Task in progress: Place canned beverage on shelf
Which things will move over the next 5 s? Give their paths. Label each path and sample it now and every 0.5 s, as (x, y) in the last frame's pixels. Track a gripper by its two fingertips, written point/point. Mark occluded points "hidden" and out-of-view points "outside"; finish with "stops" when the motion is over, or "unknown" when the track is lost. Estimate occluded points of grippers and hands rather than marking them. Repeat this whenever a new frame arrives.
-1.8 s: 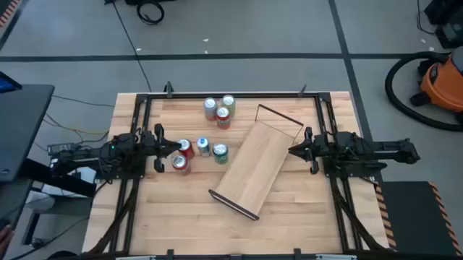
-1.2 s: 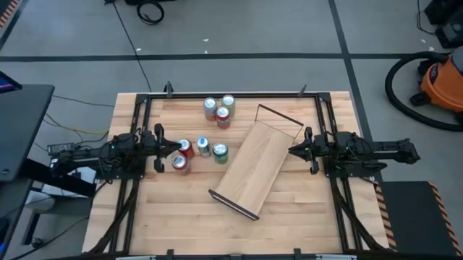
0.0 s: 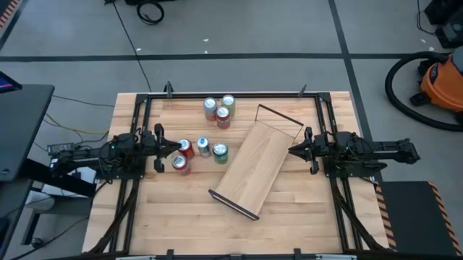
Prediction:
robot's left gripper: (182, 145)/(182, 147) (182, 145)/(182, 147) (182, 145)/(182, 147) (182, 145)/(182, 147) (180, 143)/(180, 144) (180, 142)/(180, 144) (172, 136)/(172, 138) (153, 121)/(153, 123) (177, 129)/(177, 131) (186, 129)/(186, 133) (183, 126)/(184, 135)
robot's right gripper: (288, 152)/(288, 149) (288, 152)/(288, 149) (288, 152)/(288, 149) (288, 152)/(288, 149) (288, 152)/(288, 149) (289, 149)/(289, 146) (295, 139)/(295, 137) (294, 132)/(294, 130) (272, 131)/(272, 130) (243, 137)/(244, 136) (225, 150)/(227, 141)

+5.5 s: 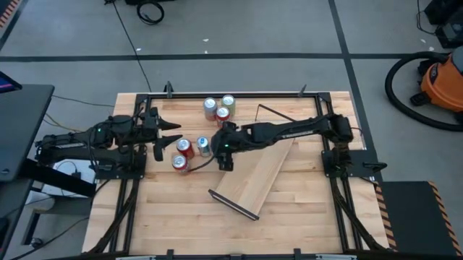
green beverage can: (221, 153) (221, 153) (221, 153) (225, 146) (228, 140) (242, 136) (261, 137) (269, 138) (265, 134) (260, 130) (260, 130)
robot's right gripper: (215, 156)/(217, 140) (217, 157)/(220, 140) (218, 158)/(221, 143) (218, 156)/(220, 142) (221, 149)/(223, 135) (235, 144)/(239, 128) (259, 147)/(264, 133) (272, 147)/(277, 134) (259, 136)/(264, 124) (255, 133)/(260, 120) (255, 135)/(260, 121)

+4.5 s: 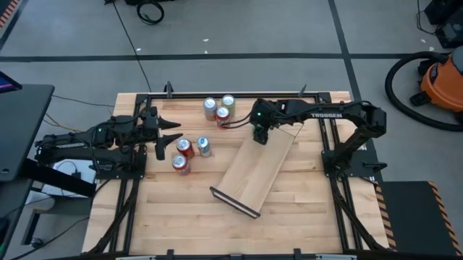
robot's right gripper: (255, 133)/(260, 120) (255, 135)/(260, 121) (255, 135)/(261, 121) (253, 128)/(260, 113) (236, 132)/(242, 116) (217, 145)/(221, 128) (203, 149)/(204, 132) (196, 150)/(197, 134) (199, 150)/(200, 136) (200, 143)/(202, 131) (210, 131)/(213, 118)

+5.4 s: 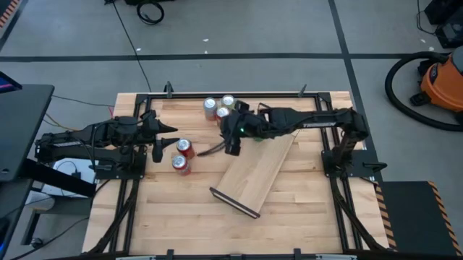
slim silver and blue can: hidden (255, 144) (265, 144) (275, 142) (278, 139) (280, 139) stops
robot's right gripper: (221, 135)/(224, 122) (241, 146)/(246, 134) (258, 148)/(263, 137) (267, 142)/(273, 132) (269, 139)/(275, 130) (271, 140)/(277, 131) (274, 138)/(280, 129) (276, 139)/(282, 130) (276, 141)/(283, 130) (274, 138)/(282, 127) (273, 130)/(280, 118)

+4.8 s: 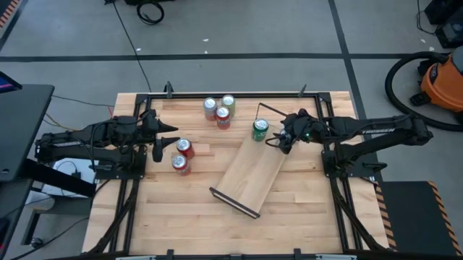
robot's left gripper: (179, 129)/(181, 138) (179, 129)/(181, 138) (182, 130)/(184, 139) (185, 136)/(185, 145) (187, 140)/(188, 150) (187, 134)/(191, 146) (177, 155)/(180, 169) (162, 164)/(167, 178) (170, 164)/(175, 177) (174, 161)/(180, 173) (180, 162)/(185, 175)
robot's right gripper: (273, 134)/(281, 122) (266, 129)/(273, 117) (241, 130)/(248, 116) (228, 142)/(232, 127) (228, 151)/(231, 134) stops

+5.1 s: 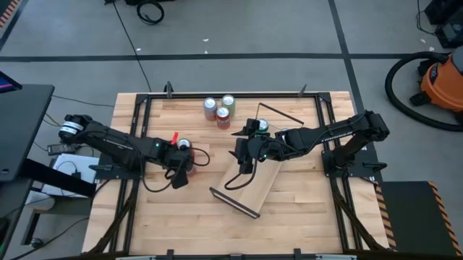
red beverage can: (188, 167) (193, 169) (193, 169) (193, 169) hidden hidden hidden (195, 168) (209, 160) (227, 150) (240, 146)
robot's left gripper: (182, 162)/(185, 175) (186, 162)/(188, 177) (194, 155)/(195, 171) (199, 150)/(200, 167) (199, 159)/(197, 178) (201, 158)/(195, 177) (197, 159)/(191, 177) (197, 161)/(192, 175) (208, 149)/(205, 164) (225, 140)/(223, 155) (243, 136)/(241, 151)
robot's right gripper: (229, 152)/(232, 135) (229, 152)/(232, 136) (230, 153)/(233, 137) (232, 153)/(235, 136) (233, 153)/(236, 136) (233, 153)/(235, 137) (233, 153)/(236, 137) (245, 152)/(248, 136) (261, 151)/(265, 137) (275, 153)/(281, 139) (286, 132)/(294, 120)

